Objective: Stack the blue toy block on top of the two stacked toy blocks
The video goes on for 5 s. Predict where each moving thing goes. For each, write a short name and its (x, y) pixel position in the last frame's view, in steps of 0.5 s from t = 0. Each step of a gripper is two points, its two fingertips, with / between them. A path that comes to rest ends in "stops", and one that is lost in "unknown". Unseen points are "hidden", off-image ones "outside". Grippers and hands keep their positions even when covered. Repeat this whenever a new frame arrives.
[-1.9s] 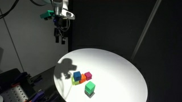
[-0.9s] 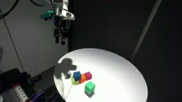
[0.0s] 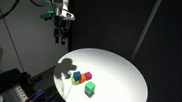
gripper: (63, 45)/(57, 43) (63, 45)/(57, 43) (63, 45)/(57, 44) (63, 45)/(57, 44) (64, 45)/(59, 44) (68, 46)/(64, 44) (75, 47)/(71, 44) (78, 52)/(76, 48) (79, 58)/(77, 53) (79, 65)/(77, 59) (78, 67)/(76, 61)

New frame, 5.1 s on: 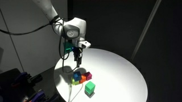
blue toy block: (77, 76) (77, 76) (77, 76) (77, 76) (77, 76) (77, 76) (77, 76) (77, 76) (78, 77) (79, 76) (81, 74)
gripper: (78, 67)/(76, 61) (78, 67)/(75, 61) (78, 68)/(76, 62) (78, 72)/(76, 65) (78, 75)/(76, 68) (79, 76)/(76, 70) (79, 78)/(76, 71) (79, 80)/(76, 73) (78, 80)/(77, 76) (80, 79)/(79, 75) (82, 76)/(80, 72)

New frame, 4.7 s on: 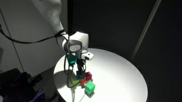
blue toy block: (80, 75) (82, 72) (82, 70) (84, 70) (86, 72) (88, 74) (90, 76) (89, 77) (89, 77) stops
gripper: (81, 78)/(79, 74) (82, 75)/(81, 71) (83, 73)/(82, 69) (85, 72)/(83, 69) (87, 76)/(85, 72) (90, 79)/(87, 74) (92, 79)/(88, 75) stops

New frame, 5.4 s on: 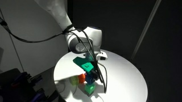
gripper: (92, 81)/(88, 77) (94, 82)/(89, 78) (94, 83)/(90, 79) (94, 84)/(90, 80) (94, 84)/(89, 80) (93, 85)/(89, 81) (95, 85)/(87, 78) (96, 85)/(87, 78) (96, 82)/(87, 74) (94, 80)/(85, 73) (92, 79)/(83, 72)

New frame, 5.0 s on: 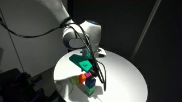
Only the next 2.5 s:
gripper: (92, 79)/(83, 72) (89, 75)/(80, 69) (88, 70)/(78, 64) (84, 66)/(75, 61) (80, 64)/(71, 58) (77, 63)/(68, 58)

